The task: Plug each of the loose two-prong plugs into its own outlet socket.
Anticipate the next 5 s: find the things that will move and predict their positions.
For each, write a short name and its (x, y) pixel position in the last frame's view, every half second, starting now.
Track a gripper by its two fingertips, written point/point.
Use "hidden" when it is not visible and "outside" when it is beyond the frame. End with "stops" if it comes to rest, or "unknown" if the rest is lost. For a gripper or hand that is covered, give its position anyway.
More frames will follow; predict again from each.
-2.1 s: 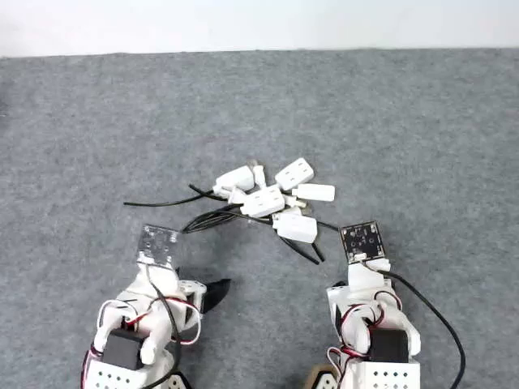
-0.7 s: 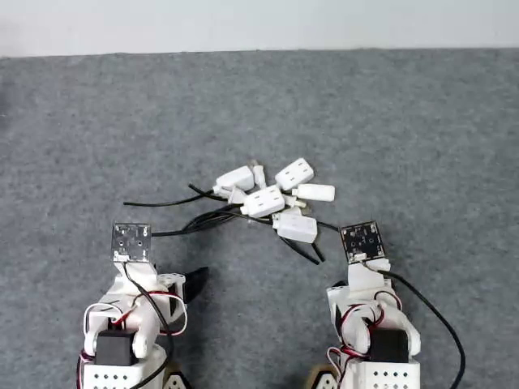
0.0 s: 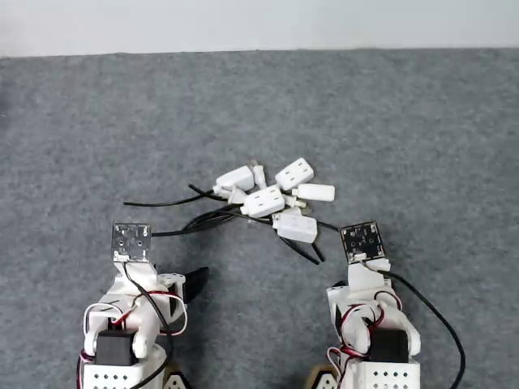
left gripper: (155, 266)/(208, 267) (155, 266)/(208, 267) (155, 266)/(208, 267) (154, 266)/(207, 267) (154, 266)/(207, 267) (170, 266)/(222, 274) (180, 266)/(231, 279) (173, 224)/(232, 239) (163, 171)/(232, 188) (159, 172)/(230, 191) (179, 248)/(233, 262)
right gripper: (343, 282)/(381, 277) (343, 282)/(381, 277) (343, 282)/(381, 277) (343, 282)/(381, 277) (343, 282)/(381, 277) (343, 282)/(381, 277) (343, 282)/(381, 277) (351, 237)/(394, 232) (362, 180)/(411, 176) (371, 164)/(425, 161) (348, 214)/(395, 211)

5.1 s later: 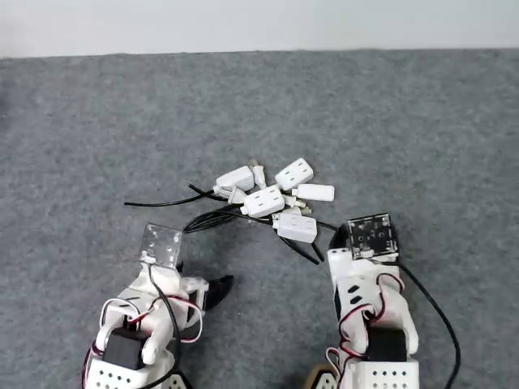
left gripper: (182, 263)/(234, 276) (183, 267)/(234, 281) (173, 250)/(226, 258) (165, 239)/(218, 241) (162, 240)/(215, 239) (160, 238)/(214, 237) (159, 224)/(214, 231) (175, 226)/(229, 237) (194, 236)/(246, 255) (197, 239)/(248, 257) (189, 240)/(241, 251)
right gripper: (344, 224)/(389, 221) (333, 232)/(378, 226) (327, 237)/(372, 230) (321, 249)/(365, 241) (316, 266)/(359, 256) (312, 279)/(354, 267) (308, 258)/(354, 251) (288, 252)/(333, 242) (271, 262)/(313, 245) (265, 268)/(306, 248) (276, 260)/(316, 243)

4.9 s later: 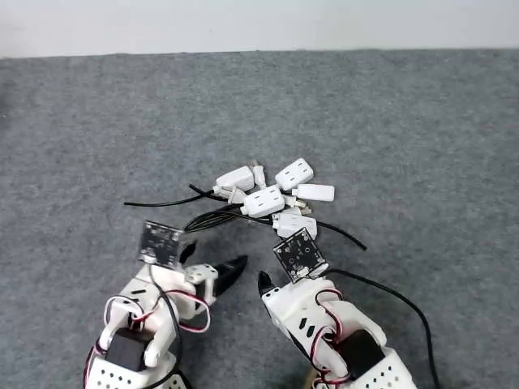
left gripper: (196, 241)/(247, 256) (162, 235)/(214, 233) (153, 235)/(204, 230) (145, 238)/(195, 237) (136, 241)/(187, 243) (129, 243)/(181, 248) (129, 243)/(181, 248) (129, 243)/(179, 248) (129, 243)/(171, 246) stops
right gripper: (261, 271)/(301, 250) (336, 216)/(378, 212) (345, 209)/(387, 206) (333, 223)/(370, 212) (321, 237)/(353, 218) (329, 242)/(360, 221) (409, 212)/(453, 217) (449, 213)/(495, 230) (436, 211)/(482, 225) (421, 217)/(465, 229) (412, 238)/(455, 250)

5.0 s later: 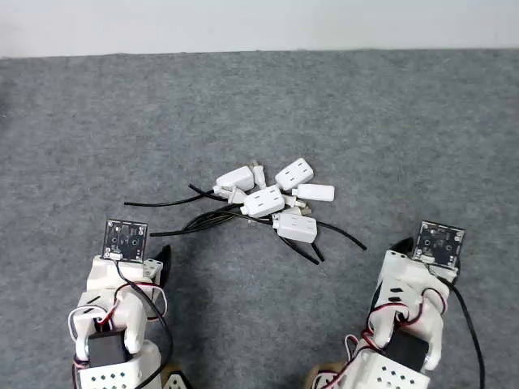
right gripper: (412, 238)/(455, 250) (411, 244)/(453, 255) (415, 246)/(456, 259) (417, 247)/(458, 260) (415, 250)/(457, 262) (416, 249)/(462, 263) (417, 245)/(455, 256) (419, 241)/(453, 251) (422, 239)/(455, 249) (421, 239)/(455, 250) (417, 241)/(450, 251)

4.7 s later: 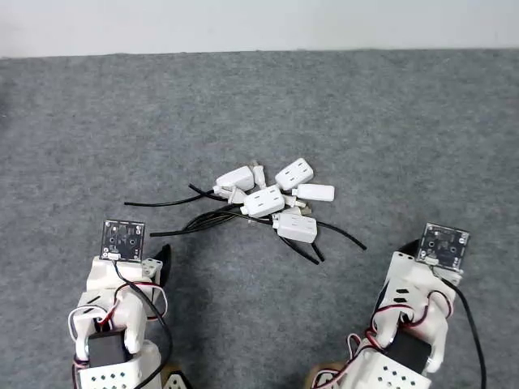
left gripper: (127, 244)/(169, 245) (127, 244)/(169, 245) (127, 244)/(152, 242) (127, 244)/(149, 242) (127, 244)/(149, 242) (127, 244)/(149, 242) (127, 244)/(149, 242) (127, 244)/(149, 242) (131, 257)/(152, 257) (126, 237)/(148, 236) (132, 239)/(165, 233)
right gripper: (420, 240)/(453, 250) (414, 242)/(448, 251) (408, 253)/(441, 261) (408, 253)/(441, 261) (403, 250)/(436, 257) (394, 256)/(428, 260) (385, 261)/(419, 263) (378, 271)/(411, 271) (375, 279)/(409, 277) (378, 260)/(412, 259) (355, 249)/(391, 249)

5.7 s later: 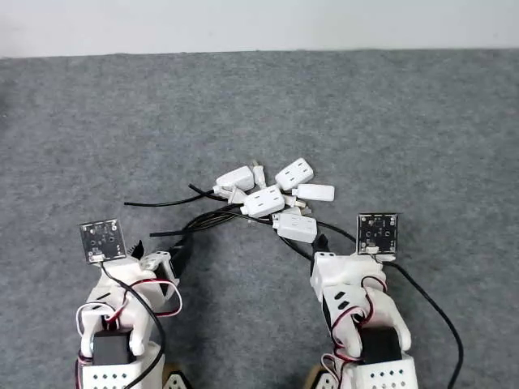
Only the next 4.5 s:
left gripper: (140, 241)/(189, 230) (70, 268)/(133, 250) (0, 296)/(78, 269) (0, 197)/(53, 179) (0, 99)/(29, 90) (0, 0)/(4, 0) (69, 34)/(115, 28) (108, 146)/(150, 149) (180, 180)/(214, 195) (222, 190)/(251, 209)
right gripper: (323, 234)/(362, 235) (389, 205)/(441, 225) (456, 175)/(517, 215) (470, 117)/(517, 143) (484, 58)/(517, 72) (499, 0)/(517, 0) (483, 31)/(517, 47) (383, 175)/(428, 195) (348, 235)/(393, 243) (352, 245)/(401, 250)

